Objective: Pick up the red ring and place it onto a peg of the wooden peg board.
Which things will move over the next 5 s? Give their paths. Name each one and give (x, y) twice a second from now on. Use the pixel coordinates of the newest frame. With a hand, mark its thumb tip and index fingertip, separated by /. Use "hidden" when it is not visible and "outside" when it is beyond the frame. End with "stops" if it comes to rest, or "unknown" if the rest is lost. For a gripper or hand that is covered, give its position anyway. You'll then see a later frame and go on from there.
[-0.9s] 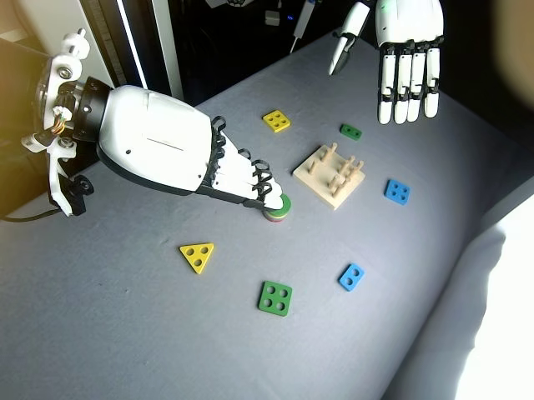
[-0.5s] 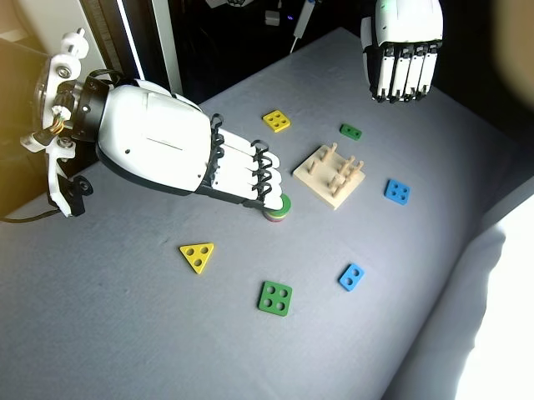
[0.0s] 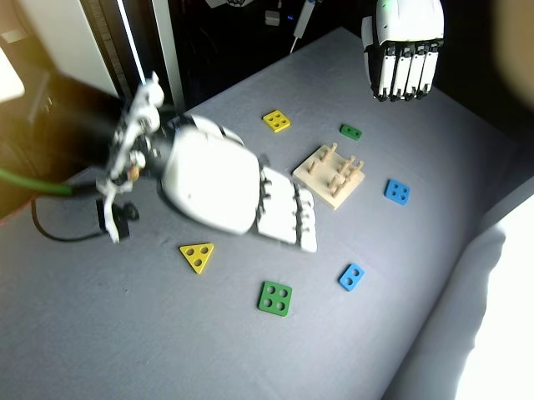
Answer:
left robot hand: (250, 162)/(310, 197) (269, 205)/(314, 227) (271, 208)/(305, 218) (274, 210)/(305, 217) (278, 207)/(307, 211) (272, 207)/(300, 207) (268, 208)/(295, 205) (268, 209)/(293, 205) (267, 210)/(291, 204) (286, 207)/(311, 200) (315, 184)/(339, 177)

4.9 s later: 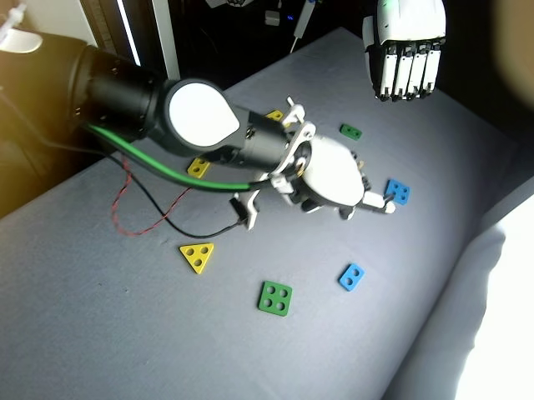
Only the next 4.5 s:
left robot hand: (314, 186)/(338, 179) (319, 174)/(343, 168) (323, 163)/(348, 157) (325, 157)/(349, 151) (320, 158)/(345, 152) (316, 160)/(340, 154) (312, 160)/(339, 155) (312, 155)/(348, 155) (304, 147)/(350, 152) (288, 142)/(335, 146)

